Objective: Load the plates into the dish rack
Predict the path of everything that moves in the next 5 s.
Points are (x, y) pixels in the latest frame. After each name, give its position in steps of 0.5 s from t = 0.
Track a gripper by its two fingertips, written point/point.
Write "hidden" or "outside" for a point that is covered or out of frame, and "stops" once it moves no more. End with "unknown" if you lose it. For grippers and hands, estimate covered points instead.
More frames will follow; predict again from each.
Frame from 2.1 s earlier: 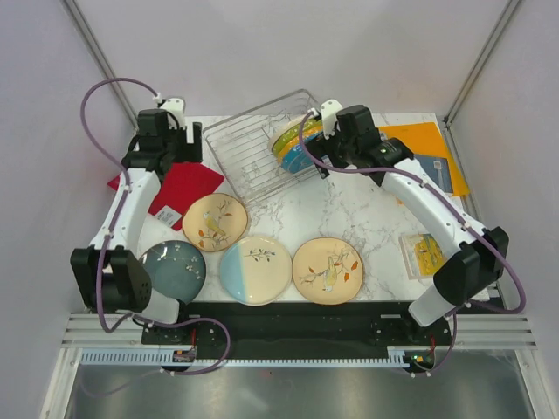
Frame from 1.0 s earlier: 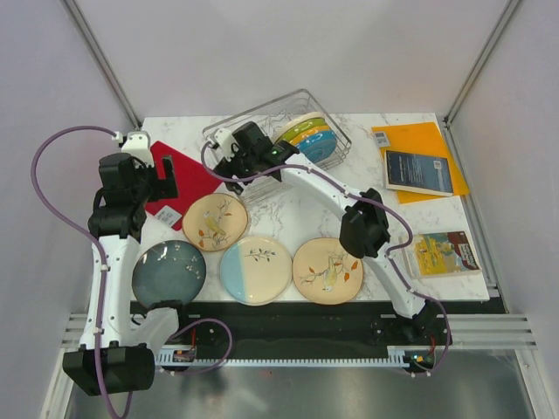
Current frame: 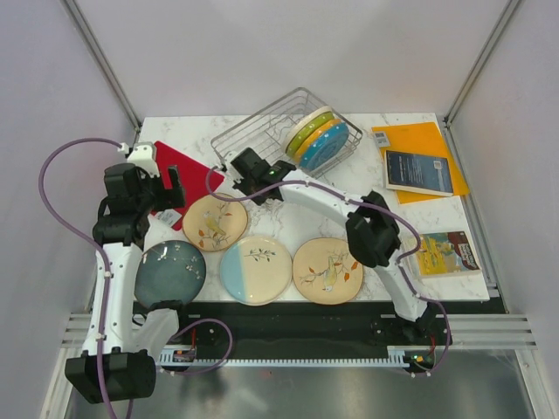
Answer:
wire dish rack: (287, 145) (311, 149) (328, 149) (339, 150) (341, 148) stops
cream and light blue plate: (308, 129) (330, 128) (342, 126) (347, 123) (348, 121) stops
green dotted plate: (313, 134) (337, 132) (350, 128) (356, 126) (356, 124) stops
yellow dotted plate: (319, 141) (345, 134) (360, 129) (366, 126) (368, 124) stops
blue dotted plate: (325, 147) (353, 137) (368, 131) (375, 125) (376, 123) stops
robot's left gripper: (151, 192)/(183, 189) (161, 192)/(190, 191) (169, 196)/(197, 195) (176, 196)/(203, 196) (224, 203)/(246, 208) (274, 247)/(288, 250) (289, 243)/(300, 244) (299, 250)/(304, 251) (304, 250)/(304, 250) (306, 247)/(306, 247) (301, 242)/(303, 243)
robot's right gripper: (259, 194)/(259, 194) (324, 203)/(324, 203) (358, 204)/(358, 204) (377, 195)/(377, 195) (388, 170)/(411, 145) (355, 231)/(377, 226) (357, 251)/(376, 257) (355, 255)/(375, 262) (352, 258)/(371, 267) (345, 260)/(356, 267) (352, 260)/(352, 260)

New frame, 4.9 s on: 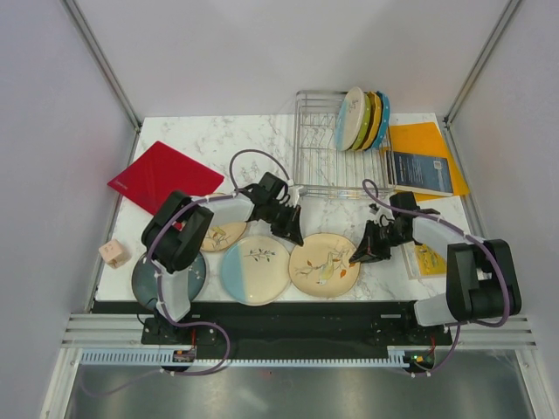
tan bird plate: (325, 265) (329, 234) (328, 151) (338, 94) (344, 91) (346, 100) (344, 105) (342, 104) (339, 102) (336, 106) (333, 111)
robot's left gripper: (302, 243)/(303, 244) (279, 197)/(288, 203) (250, 182)/(262, 188) (239, 185)/(252, 190) (238, 190)/(250, 195) (235, 193)/(248, 197) (235, 196)/(247, 200) (234, 198)/(246, 202) stops
robot's right gripper: (352, 261)/(352, 261) (358, 244)/(358, 244) (359, 128)/(359, 128) (361, 96)/(361, 96) (371, 90)/(371, 90) (361, 101)/(361, 101) (353, 104)/(353, 104) (350, 102)/(350, 102) (346, 100)/(346, 100) (346, 104)/(346, 104) (339, 112)/(342, 112)

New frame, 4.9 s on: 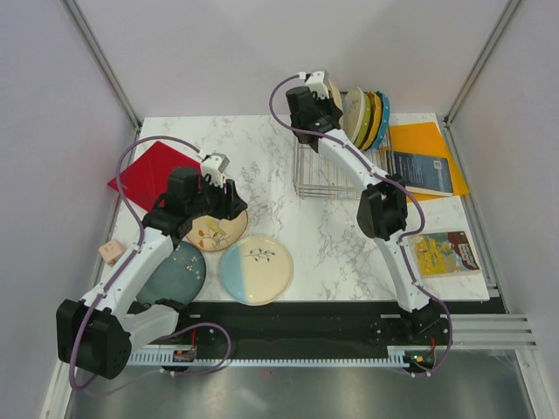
cream and light blue plate: (257, 271) (257, 271) (257, 271) (258, 270) (276, 263) (294, 255) (304, 252) (307, 251) (312, 251) (312, 249) (318, 201)
robot's left gripper: (234, 200)/(246, 204) (233, 202)/(245, 206) (214, 214)/(238, 211) (208, 227)/(232, 221) (201, 221)/(225, 214) (219, 242)/(241, 233) (250, 253)/(269, 246) (273, 251)/(282, 248) (279, 253)/(279, 253) (278, 254)/(283, 251) (235, 172)/(260, 173)
robot's right gripper: (341, 112)/(341, 112) (338, 117)/(346, 116) (316, 161)/(336, 150) (302, 264)/(304, 262) (276, 259)/(276, 259) (312, 247)/(312, 247) (330, 241)/(342, 236) (348, 249)/(359, 254) (334, 249)/(341, 257) (335, 253)/(335, 253) (344, 205)/(345, 205)

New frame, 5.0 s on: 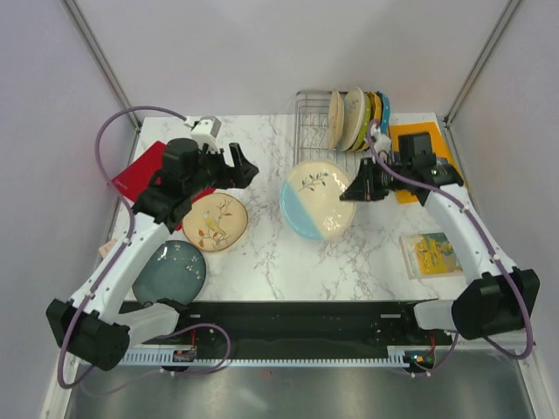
cream and light blue plate: (318, 200) (315, 103) (312, 87) (321, 91) (320, 105) (323, 113) (328, 117) stops
tan bird plate: (215, 223) (215, 223) (215, 223) (215, 223) (215, 223) (215, 223) (215, 223) (215, 223) (217, 223) (247, 234) (277, 245)
robot's left gripper: (232, 168)/(257, 170) (211, 183)/(235, 182) (209, 194)/(231, 191) (209, 200)/(232, 198) (209, 200)/(232, 198) (210, 203)/(232, 200) (200, 196)/(225, 192) (157, 173)/(185, 163) (150, 169)/(177, 158) (162, 174)/(187, 165) (214, 225)/(231, 217)
robot's right gripper: (343, 198)/(344, 197) (332, 103)/(335, 103) (322, 92)/(325, 92) (326, 98)/(328, 98) (326, 111)/(329, 111) (324, 113)/(335, 112) (291, 137)/(308, 128) (251, 206)/(251, 205) (231, 224)/(231, 223) (258, 233)/(258, 232) (314, 259)/(315, 255)

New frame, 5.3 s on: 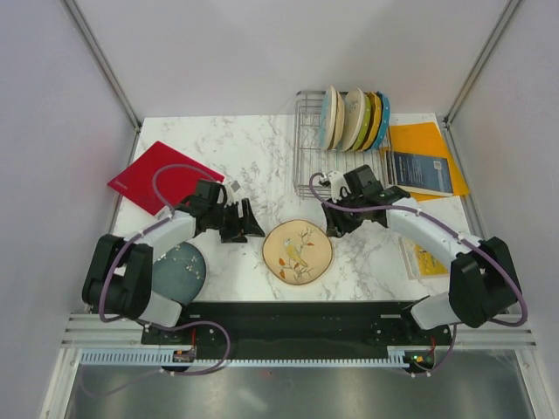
tan bird plate: (298, 252) (298, 252) (303, 252) (303, 251) (305, 217) (285, 136) (303, 92) (310, 91) (308, 105) (316, 103) (314, 113)
robot's left gripper: (248, 239)/(264, 234) (269, 248)/(274, 246) (276, 248)/(276, 248) (277, 249)/(279, 249) (246, 212)/(267, 209) (218, 175)/(243, 177) (208, 196)/(233, 195) (208, 202)/(232, 201) (209, 204)/(232, 204) stops
robot's right gripper: (327, 235)/(336, 229) (336, 259)/(347, 260) (327, 254)/(334, 260) (326, 255)/(326, 256) (334, 232)/(334, 232) (318, 140)/(318, 140) (325, 103)/(325, 103) (320, 97)/(320, 97) (316, 110)/(316, 110) (324, 106)/(324, 106) (319, 118)/(319, 118)

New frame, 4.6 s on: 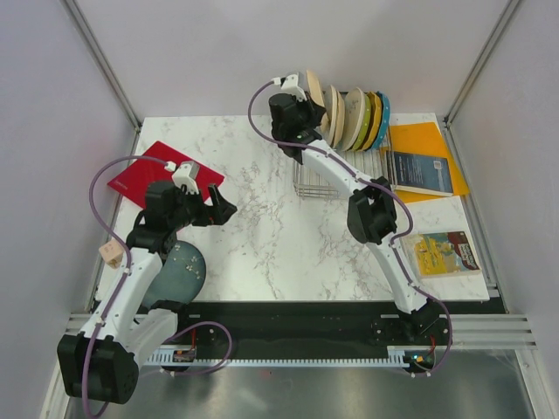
tan bird plate: (317, 103) (313, 115) (315, 118) (318, 118) stops
dark teal plate: (169, 275) (169, 275) (169, 275) (169, 275) (169, 275) (169, 275) (169, 278) (208, 235) (240, 174) (244, 166) (246, 163)
robot's left gripper: (211, 207)/(234, 207) (211, 207)/(234, 208) (209, 208)/(233, 208) (153, 171)/(182, 163) (121, 145)/(149, 137) (125, 161)/(153, 153) (129, 173)/(159, 165) (138, 168)/(172, 164) (180, 133)/(201, 137) (206, 144)/(217, 147) (209, 148)/(219, 151)
robot's right gripper: (323, 108)/(323, 108) (319, 119)/(319, 119) (314, 120)/(325, 118) (254, 171)/(259, 163) (225, 258)/(229, 250) (199, 264)/(206, 259) (199, 263)/(199, 263) (237, 221)/(237, 221) (272, 168)/(272, 168) (277, 161)/(277, 161) (279, 158)/(279, 158)

